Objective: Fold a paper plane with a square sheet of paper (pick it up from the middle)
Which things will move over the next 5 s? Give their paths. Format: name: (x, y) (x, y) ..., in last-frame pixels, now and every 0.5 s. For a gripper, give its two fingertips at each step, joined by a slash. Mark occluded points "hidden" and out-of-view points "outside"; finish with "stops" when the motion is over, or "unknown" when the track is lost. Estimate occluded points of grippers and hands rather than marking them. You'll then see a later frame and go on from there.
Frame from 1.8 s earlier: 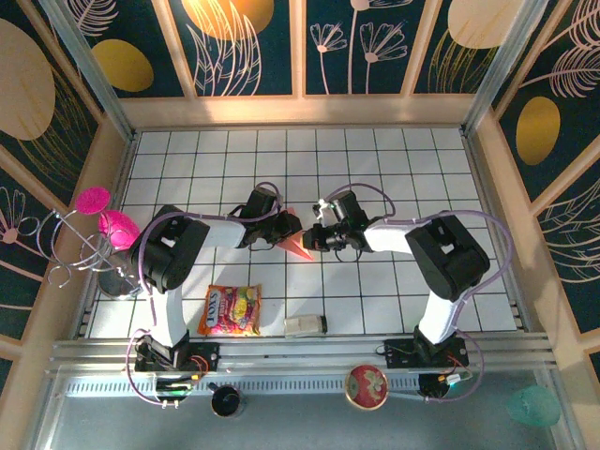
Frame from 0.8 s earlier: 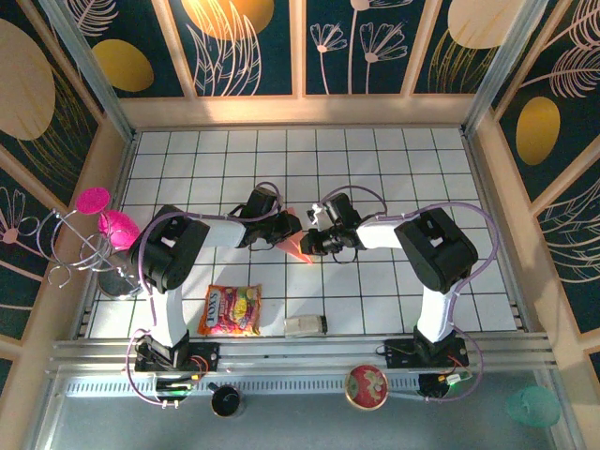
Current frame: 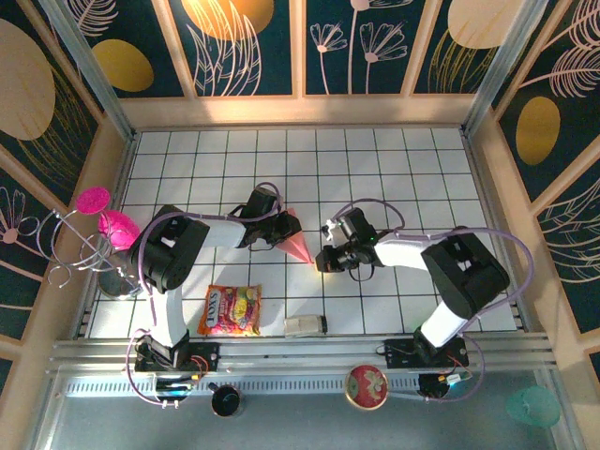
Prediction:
robot's right gripper: (316, 266)/(316, 266) (300, 247)/(300, 247) (300, 241)/(308, 240) (301, 252)/(310, 251) (305, 252)/(310, 251) (305, 252)/(310, 251) (305, 252)/(310, 251) (303, 244)/(310, 243) (308, 238)/(319, 237) (298, 244)/(300, 244) (299, 247)/(300, 247)

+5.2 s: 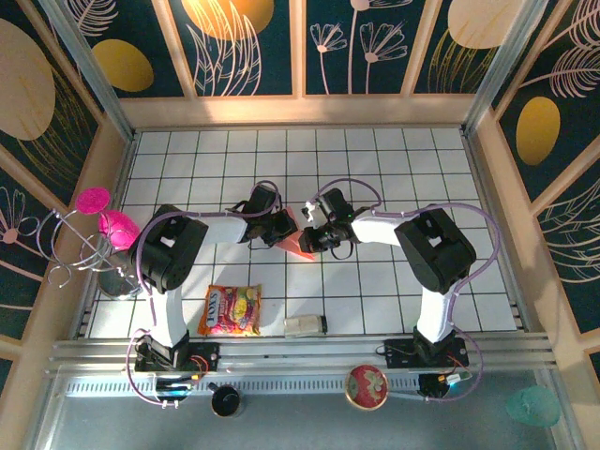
robot's left gripper: (291, 232)/(293, 231) (291, 232)/(293, 231) (291, 232)/(293, 231) (291, 231)/(293, 230) (291, 231)/(293, 230) (290, 224)/(292, 223) (296, 235)/(297, 234) (289, 235)/(291, 234) (264, 216)/(266, 214) (248, 203)/(254, 199) (257, 225)/(268, 216)
robot's right gripper: (300, 247)/(301, 247) (302, 250)/(302, 250) (308, 256)/(309, 256) (310, 254)/(311, 254) (303, 247)/(303, 247) (303, 248)/(303, 248) (303, 248)/(303, 248) (304, 249)/(304, 249) (304, 249)/(304, 249) (300, 246)/(304, 246) (293, 221)/(302, 221)

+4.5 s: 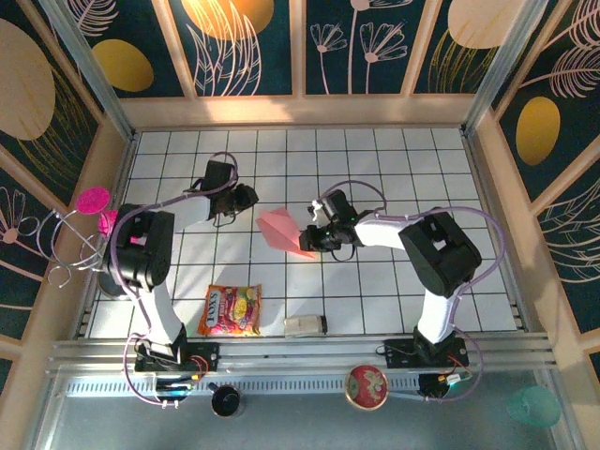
pink folded paper: (282, 232) (283, 229) (283, 226) (284, 218) (286, 199) (287, 198) (289, 196) (286, 196) (278, 199) (270, 202) (272, 206)
robot's left gripper: (249, 202)/(254, 199) (257, 225)/(268, 216) (260, 227)/(270, 217) (268, 215)/(277, 205) (287, 210)/(293, 203) (295, 203)/(298, 199) (297, 200)/(297, 200) (289, 196)/(290, 196) (266, 196)/(268, 196) (266, 209)/(268, 210) (273, 218)/(277, 219)
robot's right gripper: (300, 245)/(304, 246) (293, 222)/(302, 221) (287, 226)/(290, 226) (296, 202)/(296, 202) (295, 191)/(295, 191) (295, 190)/(295, 190) (304, 183)/(307, 187) (337, 180)/(345, 183) (356, 195)/(366, 199) (362, 199)/(372, 204) (364, 199)/(373, 205)

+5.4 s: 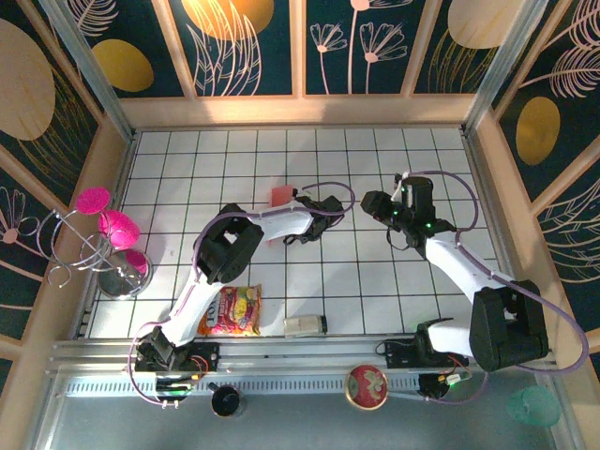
pink folded paper: (278, 209) (281, 212) (284, 213) (286, 213) (287, 212) (293, 215) (302, 222) (308, 228) stops
robot's left gripper: (275, 217)/(281, 219) (294, 217)/(310, 219) (290, 221)/(308, 219) (267, 222)/(285, 218) (265, 220)/(282, 215) (284, 229)/(292, 225) (293, 236)/(298, 232) (292, 236)/(298, 232) (292, 236)/(298, 232) (292, 237)/(298, 232) (289, 225)/(300, 222)
robot's right gripper: (364, 199)/(374, 205) (369, 199)/(379, 206) (367, 199)/(376, 205) (364, 201)/(374, 208) (358, 207)/(367, 213) (333, 217)/(341, 224) (319, 235)/(326, 242) (314, 235)/(319, 241) (311, 230)/(314, 234) (313, 234)/(315, 236) (317, 229)/(317, 229)

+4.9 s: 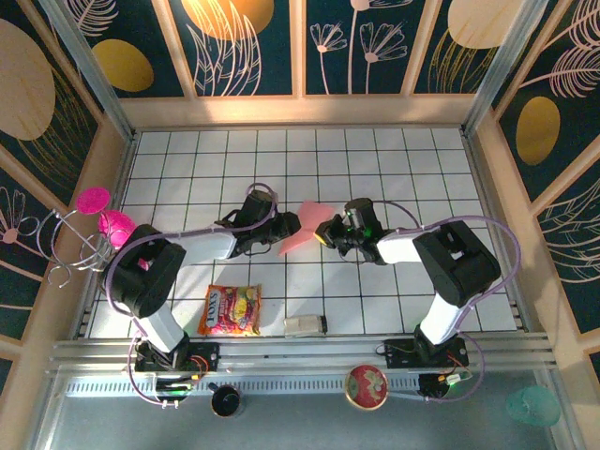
pink folded paper: (308, 226) (311, 225) (313, 223) (315, 225) (318, 227) (320, 229) stops
robot's left gripper: (288, 229)/(298, 224) (287, 229)/(303, 233) (295, 232)/(309, 242) (298, 227)/(308, 235) (300, 232)/(307, 238) (303, 241)/(306, 245) (311, 245)/(313, 247) (311, 245)/(314, 246) stops
robot's right gripper: (315, 232)/(315, 232) (319, 227)/(319, 227) (320, 227)/(320, 227) (319, 227)/(320, 227) (319, 226)/(319, 226) (338, 210)/(346, 222) (350, 210)/(359, 221) (339, 223)/(351, 230) (325, 227)/(339, 232) stops

